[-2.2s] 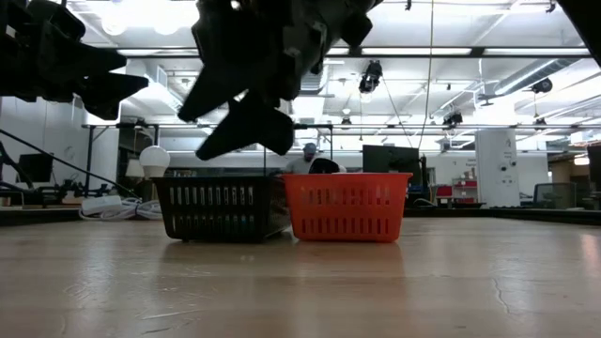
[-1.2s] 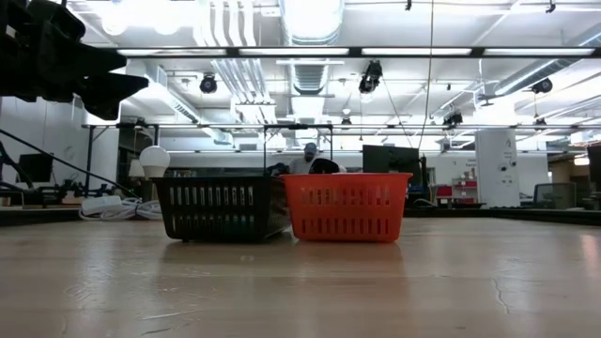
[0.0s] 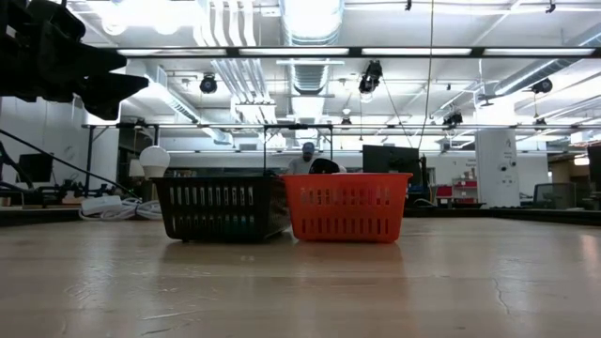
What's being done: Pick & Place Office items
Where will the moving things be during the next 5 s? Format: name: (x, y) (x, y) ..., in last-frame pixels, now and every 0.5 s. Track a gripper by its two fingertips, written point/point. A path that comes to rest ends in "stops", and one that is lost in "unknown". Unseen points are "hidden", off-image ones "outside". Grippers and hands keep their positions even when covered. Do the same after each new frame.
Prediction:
dark rectangular eraser: hidden hidden hidden hidden hidden hidden hidden hidden (494, 116) (312, 109) (270, 101)
robot's right gripper: outside outside outside outside outside outside outside outside (476, 128)/(492, 139) (300, 110)/(316, 122) (267, 107)/(281, 116)

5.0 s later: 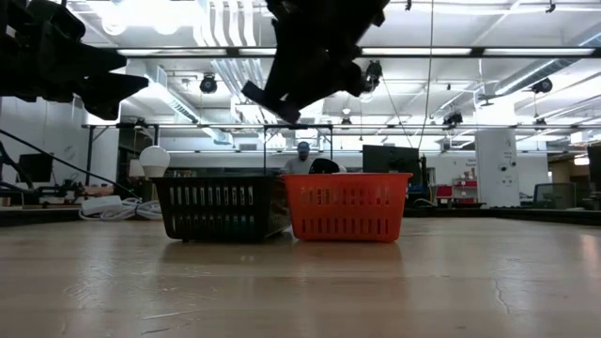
dark rectangular eraser: (270, 101) (250, 138) (241, 182) (238, 213) (232, 220) stops
robot's right gripper: (267, 107)/(281, 116) (243, 152)/(258, 156) (234, 192)/(249, 194) (226, 202)/(245, 204) (218, 199)/(246, 202) (212, 162)/(238, 175) (249, 41)/(267, 72) outside/(489, 35) outside outside outside

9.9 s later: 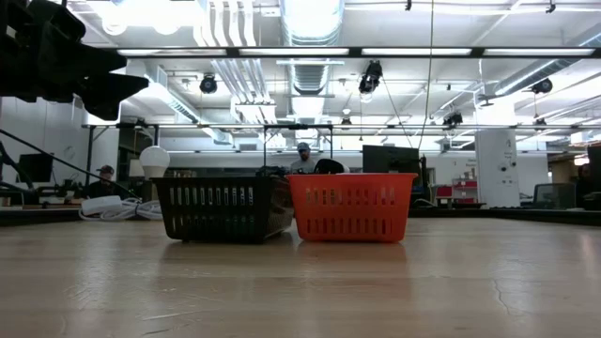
grey and red office tool: hidden hidden hidden hidden hidden (295, 64) (267, 124) (244, 180) (239, 204) (237, 209) (237, 212)
robot's right gripper: outside outside outside (507, 13)/(507, 31) (354, 45)/(367, 50) (278, 54)/(292, 62) (246, 124)/(260, 126) (232, 173)/(248, 174) (231, 184)/(248, 184) (225, 180)/(248, 180) (222, 179)/(249, 180)

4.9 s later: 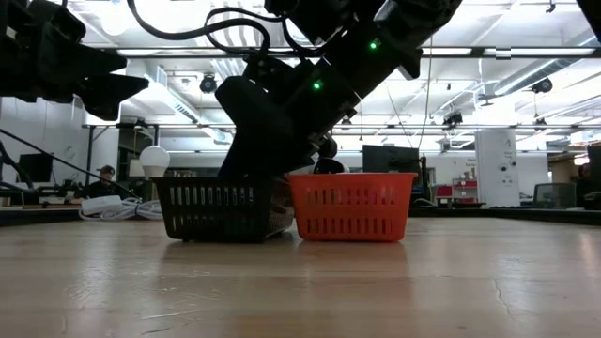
robot's right gripper: (223, 180)/(249, 180) (212, 122)/(237, 130) outside outside (406, 6)/(400, 33) (454, 59)/(447, 82) (458, 116)/(459, 128) (501, 110)/(503, 123) (542, 19)/(510, 53) outside/(497, 17) (517, 26)/(481, 50)

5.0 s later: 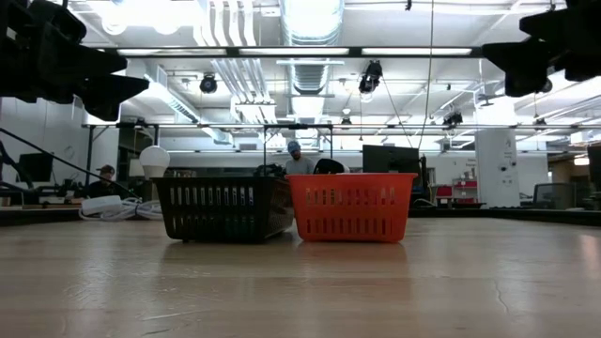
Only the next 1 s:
robot's right gripper: (517, 26)/(481, 50) (541, 34)/(499, 57) (554, 31)/(507, 53)

